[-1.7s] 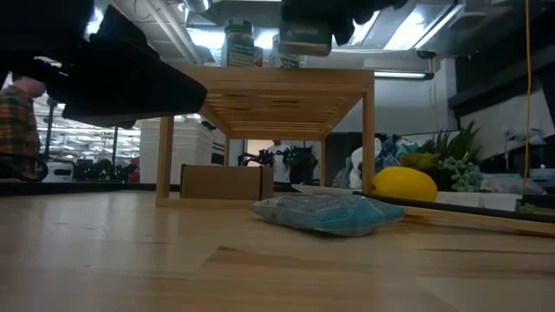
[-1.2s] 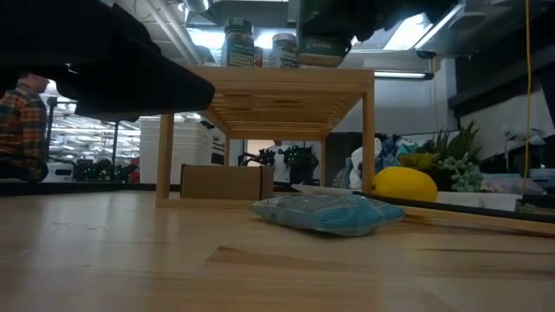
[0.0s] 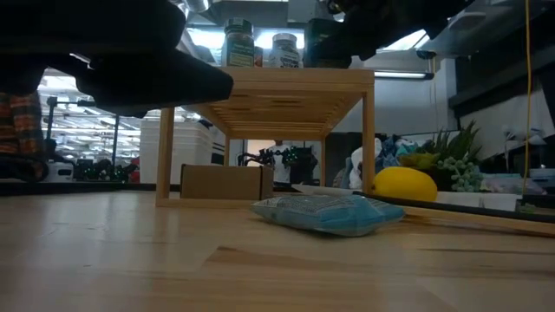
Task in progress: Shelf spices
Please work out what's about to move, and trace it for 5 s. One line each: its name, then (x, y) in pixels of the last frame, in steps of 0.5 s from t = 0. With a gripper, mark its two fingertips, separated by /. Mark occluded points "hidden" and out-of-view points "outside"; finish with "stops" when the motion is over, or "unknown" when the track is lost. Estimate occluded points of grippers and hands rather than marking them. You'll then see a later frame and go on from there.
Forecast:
robot's left gripper: (232, 86)/(186, 36) (232, 84)/(186, 31) outside outside (96, 17)/outside (95, 6)/outside (160, 58)/(134, 44) (165, 94)/(142, 84) (159, 109)/(134, 100) (164, 112)/(144, 109) (164, 112)/(144, 112)
robot's right gripper: (310, 50)/(305, 57) (312, 36)/(300, 54) outside outside outside outside outside/(479, 11) outside/(473, 42) (514, 52)/(448, 79) (478, 67)/(433, 88) (469, 62)/(424, 83)

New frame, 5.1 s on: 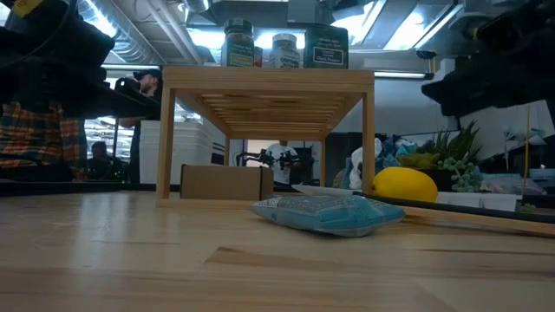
robot's left gripper: (164, 112)/(144, 112) (160, 124)/(139, 124) (139, 163)/(113, 167) (148, 118)/(124, 117) (146, 70)/(125, 61) stops
robot's right gripper: (467, 66)/(423, 87) (464, 114)/(426, 134) (452, 121)/(422, 139) (452, 112)/(422, 131) (460, 71)/(427, 94) (473, 37)/(436, 64) (473, 43)/(436, 70) stops

